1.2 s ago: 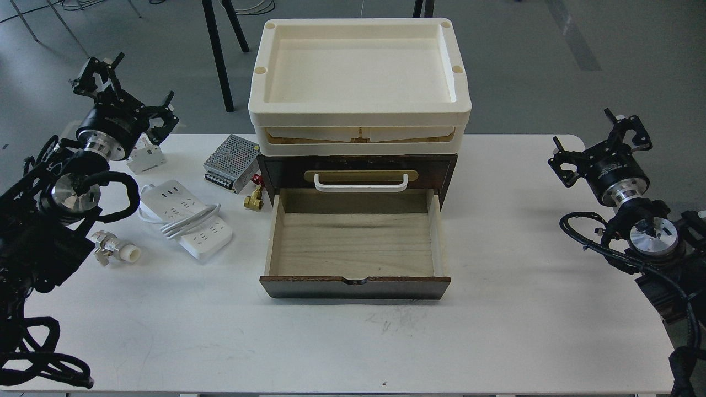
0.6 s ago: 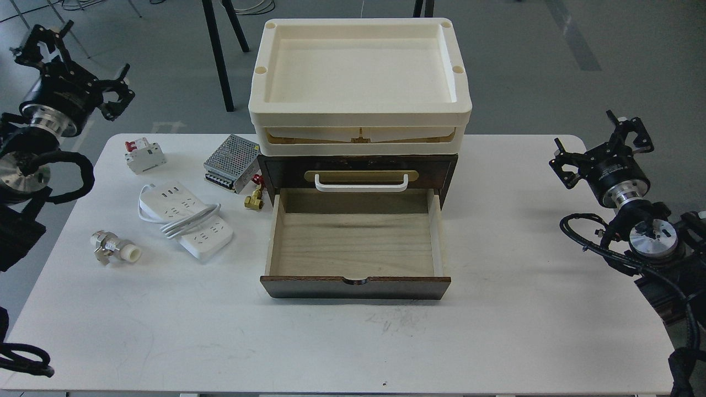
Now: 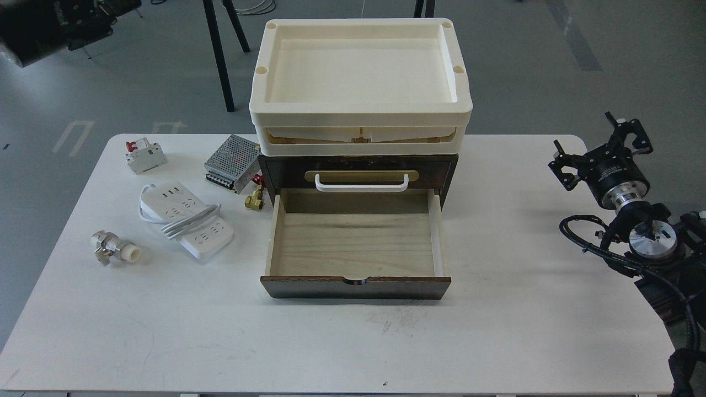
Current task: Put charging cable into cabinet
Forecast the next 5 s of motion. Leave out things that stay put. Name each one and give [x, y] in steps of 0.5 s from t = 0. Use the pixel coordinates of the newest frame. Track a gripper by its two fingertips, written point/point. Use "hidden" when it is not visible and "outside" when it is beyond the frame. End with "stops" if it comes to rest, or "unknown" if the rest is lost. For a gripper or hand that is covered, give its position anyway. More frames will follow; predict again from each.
white power strip with bundled cable: [186, 219] [186, 219] [186, 219] [186, 219] [184, 217] [174, 206] [146, 144] [193, 51] [390, 94] [498, 250] [409, 254]
robot's left gripper: outside/[148, 23] [228, 166]/[191, 148] [215, 226]/[191, 199] [205, 229]/[184, 208] [198, 222]/[191, 215] [198, 215]/[196, 213] [141, 161]/[139, 159] outside [424, 82]/[423, 78] [496, 271]/[495, 266] [403, 249]/[400, 244]

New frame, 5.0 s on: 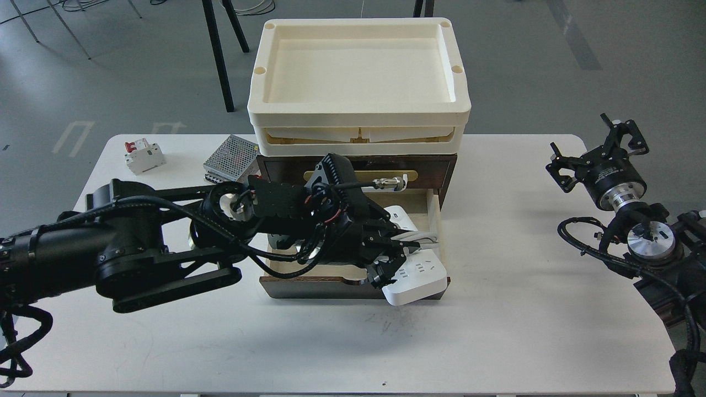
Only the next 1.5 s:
white power strip with bundled cable: [409, 254] [379, 248] [364, 246] [352, 245]
robot's left gripper: [403, 249]/[400, 244] [353, 235]/[348, 227] [356, 241]/[330, 207] outside/[357, 28]

